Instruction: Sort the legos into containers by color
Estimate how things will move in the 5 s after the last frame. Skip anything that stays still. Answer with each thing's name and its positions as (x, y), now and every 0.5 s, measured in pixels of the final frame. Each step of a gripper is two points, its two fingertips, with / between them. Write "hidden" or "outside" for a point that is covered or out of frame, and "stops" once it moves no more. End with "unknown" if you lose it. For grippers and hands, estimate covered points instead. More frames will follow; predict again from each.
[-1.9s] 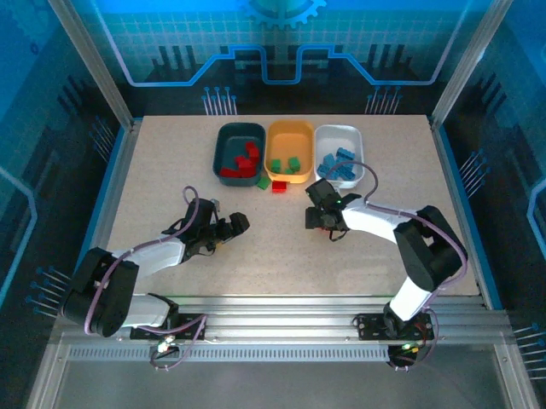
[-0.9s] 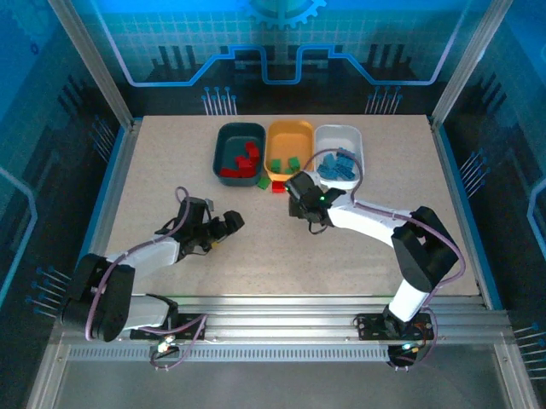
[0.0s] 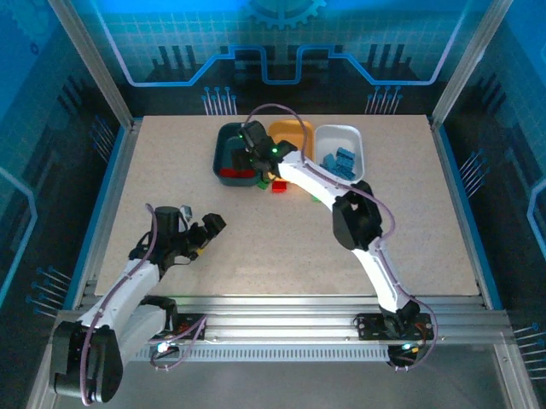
red lego brick: (279, 187) hidden hidden hidden hidden hidden hidden (256, 167) (256, 167) (256, 167) hidden
green lego brick: (317, 197) hidden hidden hidden hidden hidden hidden hidden hidden hidden (342, 158)
robot's left gripper: (208, 242)/(224, 224) (214, 247)/(230, 229) (214, 246)/(229, 228) (214, 248)/(230, 230) (214, 250)/(230, 232) (214, 250)/(230, 232) (214, 246)/(231, 229) (230, 245)/(248, 230) (230, 245)/(248, 230) (241, 214)/(265, 207) (244, 197)/(267, 196)
robot's right gripper: (238, 160)/(258, 156) (274, 194)/(295, 194) (270, 185)/(290, 186) (274, 187)/(289, 187) (281, 195)/(294, 195) (246, 167)/(259, 165) (267, 181)/(290, 179) (307, 197)/(329, 199) (314, 198)/(323, 199) (331, 150)/(353, 156) (336, 186)/(359, 192)

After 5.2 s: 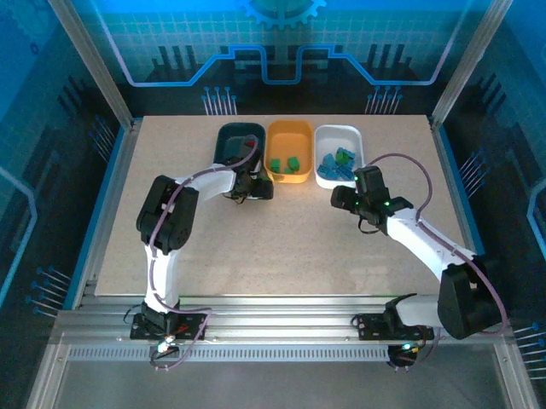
green lego brick: hidden hidden hidden hidden hidden (268, 185) (269, 185) (275, 180) (285, 170) (295, 165) (300, 166)
robot's left gripper: (245, 195)/(266, 195) (247, 191)/(266, 192) (248, 189)/(266, 191) (250, 188)/(267, 190) (251, 188)/(268, 190) (262, 181)/(278, 184) (267, 181)/(276, 182) (263, 194)/(271, 195) (287, 139)/(295, 140) (282, 153)/(307, 154) (261, 163)/(288, 162)
robot's right gripper: (338, 195)/(361, 202) (335, 204)/(358, 209) (333, 205)/(355, 211) (330, 205)/(352, 211) (328, 206)/(350, 211) (326, 206)/(347, 212) (325, 206)/(347, 212) (326, 206)/(348, 212) (362, 197)/(383, 209) (366, 192)/(386, 205) (345, 151)/(362, 159)

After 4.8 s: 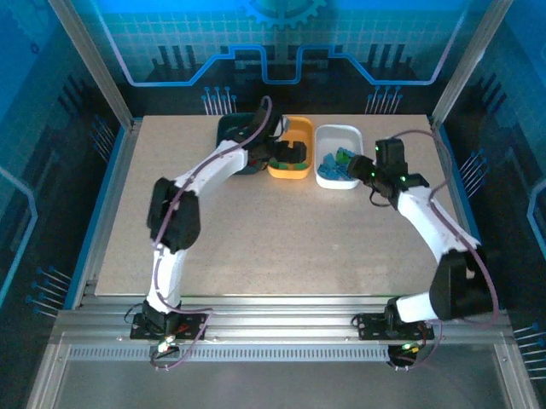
green lego brick: (342, 158) (342, 158) (342, 158) hidden hidden hidden (288, 163) stops
robot's left gripper: (274, 155)/(300, 155) (248, 200)/(273, 196) (248, 207)/(271, 202) (247, 206)/(271, 202) (241, 205)/(266, 200) (202, 214)/(226, 200) (198, 211)/(221, 199) (186, 212)/(209, 198) (172, 204)/(202, 201) (173, 186)/(201, 184) (178, 188)/(206, 188)
robot's right gripper: (354, 167)/(373, 176) (337, 153)/(354, 158) (334, 156)/(351, 161) (337, 160)/(348, 163) (341, 163)/(351, 165) (299, 152)/(310, 152) (289, 147)/(311, 147) (293, 190)/(323, 177) (360, 204)/(391, 201) (355, 194)/(383, 191) (352, 192)/(380, 188)

